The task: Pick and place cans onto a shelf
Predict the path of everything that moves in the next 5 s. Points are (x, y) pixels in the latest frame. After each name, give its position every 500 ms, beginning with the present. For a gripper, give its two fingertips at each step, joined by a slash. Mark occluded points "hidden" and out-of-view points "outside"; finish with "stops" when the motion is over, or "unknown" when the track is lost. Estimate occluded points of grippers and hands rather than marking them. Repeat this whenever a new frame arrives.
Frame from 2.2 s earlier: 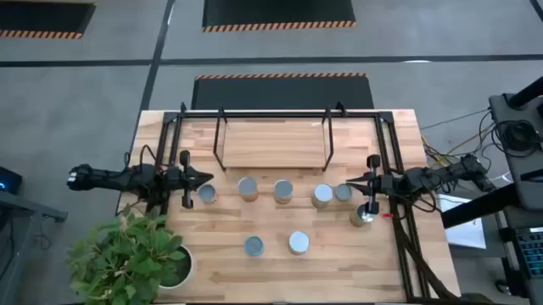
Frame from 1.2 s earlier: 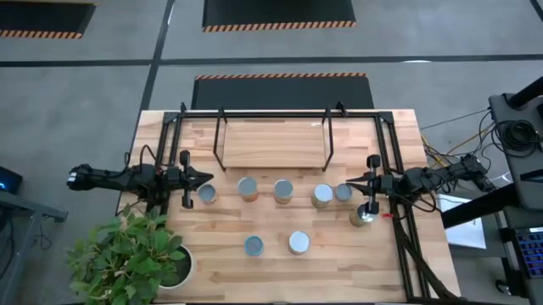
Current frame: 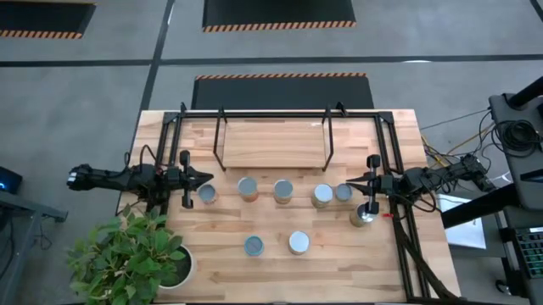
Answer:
robot's left gripper: (214, 177)/(214, 177) (208, 171)/(208, 171) (196, 162)/(196, 162) (213, 163)/(213, 163) (223, 168)/(223, 168) (241, 176)/(241, 176) (211, 187)/(211, 187) (205, 189)/(210, 193) (198, 187)/(214, 195) (201, 188)/(216, 196) (204, 189)/(216, 195)
robot's right gripper: (347, 184)/(347, 183) (347, 184)/(347, 183) (348, 183)/(348, 182) (354, 176)/(354, 176) (371, 158)/(371, 158) (379, 152)/(380, 152) stops

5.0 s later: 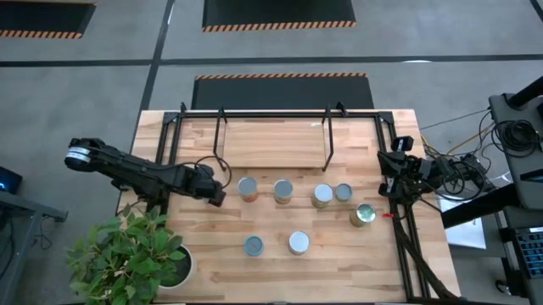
small orange can: (208, 194) hidden (241, 147) (245, 147) (252, 147) (254, 149) hidden hidden hidden hidden hidden
robot's left gripper: (204, 189)/(216, 195) (220, 175)/(232, 184) (229, 150)/(242, 160) (232, 134)/(246, 144) (246, 141)/(259, 151) (241, 144)/(254, 155) (243, 146)/(254, 157) (244, 145)/(256, 157) (249, 143)/(260, 155) (249, 148)/(250, 150) (251, 151)/(251, 151)

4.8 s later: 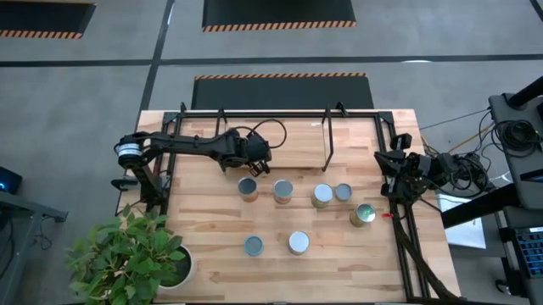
robot's left gripper: (250, 150)/(250, 150) (255, 155)/(255, 155) (253, 165)/(253, 165) (248, 163)/(248, 163) (255, 147)/(255, 147) (255, 151)/(255, 151) (254, 153)/(254, 153) (250, 164)/(250, 164) (247, 150)/(247, 150) (256, 147)/(256, 147) (253, 152)/(253, 152)

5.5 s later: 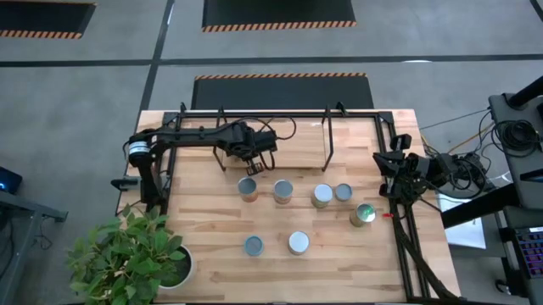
robot's left gripper: (250, 149)/(250, 149) (235, 147)/(242, 156) (234, 151)/(242, 163) (229, 148)/(232, 152) (227, 152)/(227, 152) (237, 153)/(237, 153) (245, 158)/(245, 159) (241, 151)/(246, 163) (239, 152)/(244, 164) (242, 156)/(243, 158) (246, 157)/(246, 157)

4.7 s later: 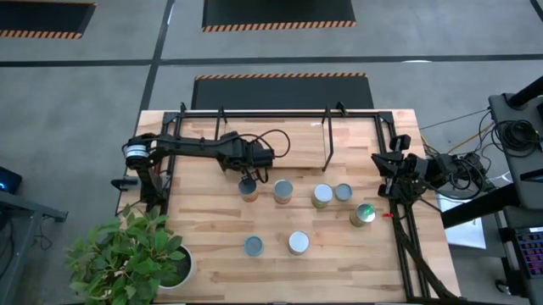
tall orange can: (248, 189) (247, 190) (247, 191) (247, 191) (241, 191) (236, 192) (233, 193) stops
robot's left gripper: (242, 157)/(243, 157) (250, 154)/(250, 154) (254, 170)/(254, 170) (264, 177)/(264, 177) (256, 186)/(256, 186) (259, 187)/(259, 187) (263, 185)/(264, 186) (256, 181)/(265, 190) (257, 182)/(265, 189) (266, 184)/(267, 185) (266, 184)/(266, 184)

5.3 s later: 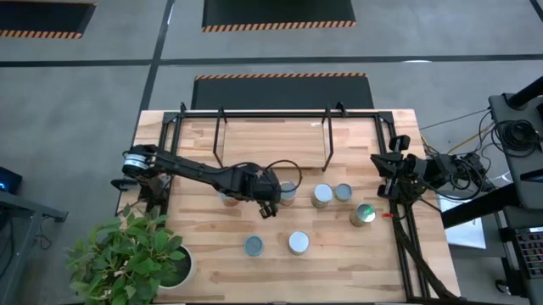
robot's left gripper: (269, 191)/(269, 191) (258, 193)/(258, 193) (271, 185)/(271, 185) (260, 189)/(260, 189) (263, 194)/(263, 194) (260, 191)/(260, 191) (260, 184)/(260, 184) (260, 194)/(260, 194) (270, 197)/(270, 197) (269, 187)/(270, 191) (275, 167)/(276, 183)

